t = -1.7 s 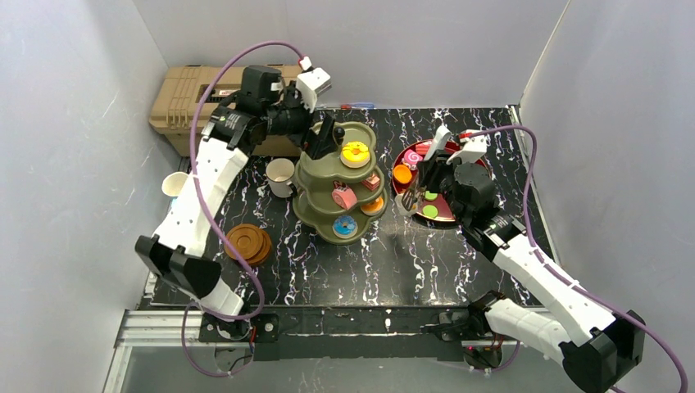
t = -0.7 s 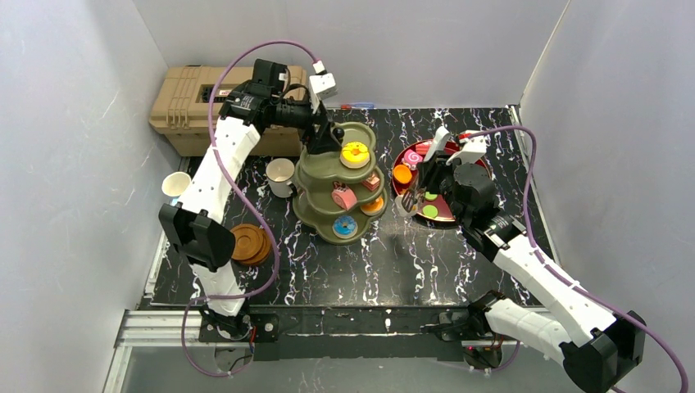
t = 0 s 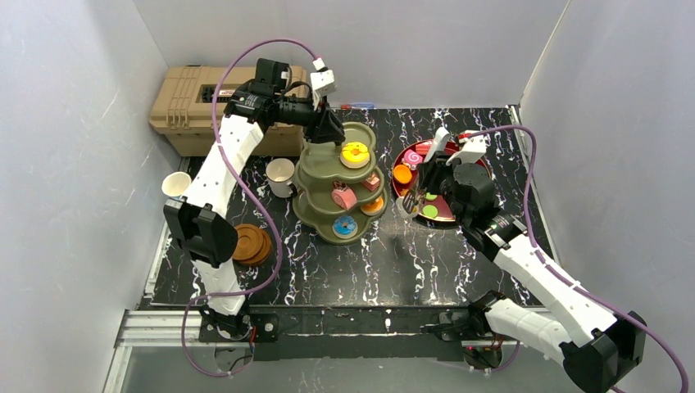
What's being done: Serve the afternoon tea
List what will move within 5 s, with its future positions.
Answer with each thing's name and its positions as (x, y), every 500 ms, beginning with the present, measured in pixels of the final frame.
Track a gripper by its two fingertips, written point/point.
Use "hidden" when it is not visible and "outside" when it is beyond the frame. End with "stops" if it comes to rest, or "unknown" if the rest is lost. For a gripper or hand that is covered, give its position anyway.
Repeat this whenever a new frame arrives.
yellow iced donut: (355, 154) (358, 152) (362, 150) (363, 148) (359, 140) stops
salmon-pink roll cake: (344, 196) (353, 195) (361, 194) (366, 191) (368, 181) stops
blue iced donut: (345, 226) (354, 224) (362, 223) (366, 220) (369, 209) stops
robot's left gripper: (345, 131)/(346, 138) (345, 124)/(349, 130) (344, 130)/(350, 135) (346, 131)/(353, 136) (339, 126)/(348, 130) (324, 121)/(347, 125) (322, 115)/(347, 130) (341, 128)/(347, 145) (342, 126)/(348, 142) (345, 129)/(346, 129) (338, 125)/(350, 146)

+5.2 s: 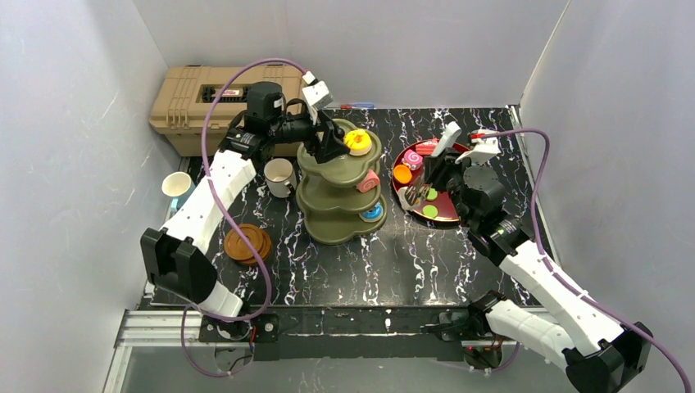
yellow iced donut: (357, 142) (357, 141) (356, 139) (353, 136) (350, 135) stops
blue iced donut: (370, 211) (371, 210) (372, 207) (372, 201) (371, 197) (370, 195) hidden hidden hidden hidden hidden
metal serving tongs: (432, 164) (432, 164) (432, 164) (432, 164) (430, 167) (421, 175) (405, 185) (387, 192) stops
small white cake piece: (405, 196) (405, 196) (405, 196) (405, 196) (403, 199) (397, 206) (383, 211) (368, 214) (356, 217) (346, 220) (342, 220)
robot's left gripper: (340, 129)/(351, 149) (345, 134)/(348, 140) (345, 134)/(350, 140) (344, 135)/(350, 141) (337, 131)/(344, 135) (323, 123)/(349, 135) (308, 116)/(339, 134) (290, 114)/(324, 131) stops
robot's right gripper: (426, 157)/(439, 158) (427, 157)/(440, 158) (427, 157)/(440, 158) (427, 157)/(440, 158) (427, 157)/(439, 158) (417, 169)/(428, 171) (389, 184)/(401, 185) (380, 185)/(392, 186) (377, 185)/(390, 187) (379, 183)/(392, 186) (404, 181)/(404, 181)

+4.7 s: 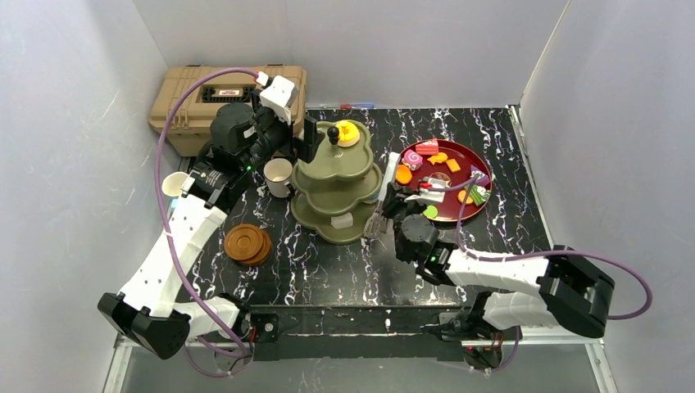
metal serving tongs: (383, 195) (383, 192) (383, 188) (383, 183) (393, 166) (419, 148) (431, 136) (420, 122) (417, 127) (394, 158) (399, 158)
robot's left gripper: (292, 115)/(325, 133) (298, 119)/(329, 139) (300, 124)/(330, 146) (299, 125)/(329, 147) (304, 134)/(330, 157) (352, 173)/(369, 200) (400, 160)/(422, 179) (401, 143)/(423, 157) (409, 144)/(414, 148) (385, 168)/(388, 175) (389, 167)/(393, 174)
robot's right gripper: (391, 182)/(394, 182) (412, 178)/(420, 181) (393, 183)/(397, 184) (390, 200)/(394, 200) (397, 194)/(397, 194) (431, 186)/(431, 186) (433, 174)/(433, 174) (426, 164)/(426, 164) (410, 168)/(418, 167) (400, 150)/(426, 143) (383, 158)/(409, 155)

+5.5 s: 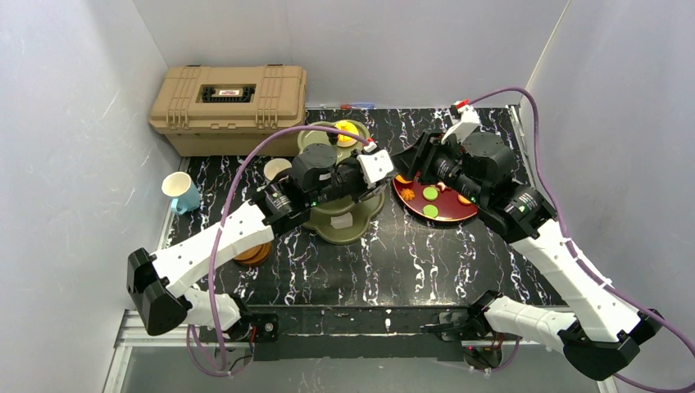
metal serving tongs: (397, 172) (404, 172) (439, 174) (475, 168) (470, 164) (448, 154) (436, 153) (437, 153) (437, 153) (415, 163) (392, 167)
round orange tart: (403, 174) (403, 174) (403, 174) (403, 174) (403, 174) (403, 174) (403, 174) (405, 171) (402, 170) (375, 184) (354, 187)
robot's left gripper: (386, 169)/(390, 176) (383, 163)/(398, 201) (364, 152)/(387, 188) (336, 147)/(365, 168) (332, 149)/(362, 169) (331, 149)/(361, 169) (330, 148)/(360, 168) (328, 145)/(358, 166) stops
robot's right gripper: (389, 158)/(403, 158) (400, 160)/(410, 159) (438, 164)/(449, 165) (477, 154)/(487, 157) (472, 153)/(481, 156) (445, 144)/(454, 147) (433, 145)/(445, 150) (433, 147)/(440, 150) (448, 136)/(456, 139) (414, 155)/(422, 157) (391, 155)/(399, 158)

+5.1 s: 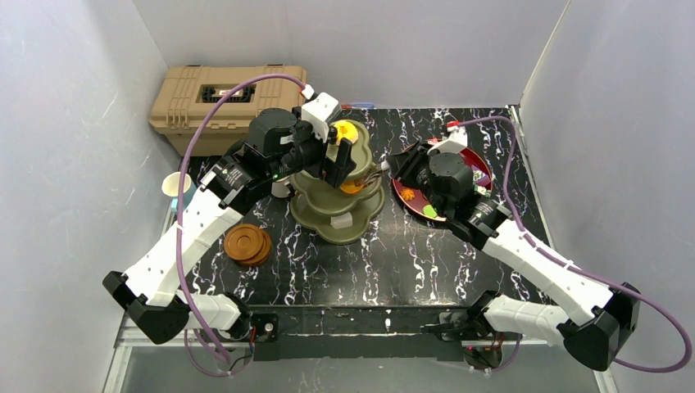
metal serving tongs: (389, 166) (390, 168) (396, 168) (402, 167) (428, 164) (448, 160) (437, 153) (432, 158) (430, 169) (439, 160) (447, 154)
bright pink swirl cake: hidden hidden hidden hidden hidden (410, 163) (410, 164) (410, 169) (410, 177) stops
robot's left gripper: (326, 143)/(356, 164) (326, 143)/(356, 164) (326, 142)/(356, 164) (326, 142)/(356, 164) (326, 142)/(356, 164) (326, 142)/(356, 164) (326, 142)/(356, 164) (325, 142)/(355, 163) (324, 144)/(354, 165) (326, 145)/(355, 168) (384, 148)/(400, 186)
robot's right gripper: (389, 156)/(397, 159) (387, 161)/(396, 164) (387, 161)/(398, 164) (399, 158)/(409, 161) (433, 154)/(443, 158) (442, 148)/(451, 151) (434, 143)/(448, 149) (430, 141)/(445, 149) (435, 141)/(440, 143) (441, 134)/(447, 137) (453, 121)/(459, 122)

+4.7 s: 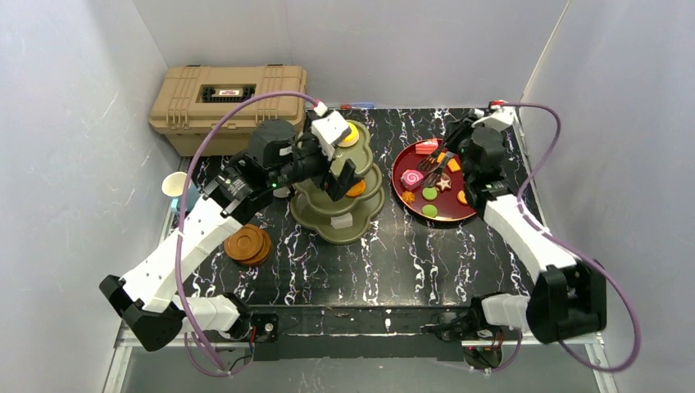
metal serving tongs: (446, 152) (447, 155) (445, 159) (441, 163) (433, 158) (424, 147) (421, 141) (421, 137) (421, 139) (427, 158) (425, 157)
robot's left gripper: (340, 147)/(363, 178) (393, 148)/(407, 186) (394, 173)/(399, 214) (408, 187)/(413, 211) (405, 189)/(408, 202) (388, 167)/(394, 180) (388, 163)/(394, 177) (391, 156)/(398, 170) (385, 143)/(403, 178) (351, 119)/(380, 148) (344, 127)/(373, 154)
robot's right gripper: (450, 123)/(456, 125) (443, 134)/(448, 132) (416, 141)/(418, 136) (413, 148)/(412, 142) (407, 144)/(410, 125) (417, 136)/(438, 128) (406, 140)/(425, 135) (399, 138)/(412, 136) (408, 137)/(420, 136) (416, 155)/(430, 154) (413, 149)/(433, 148)

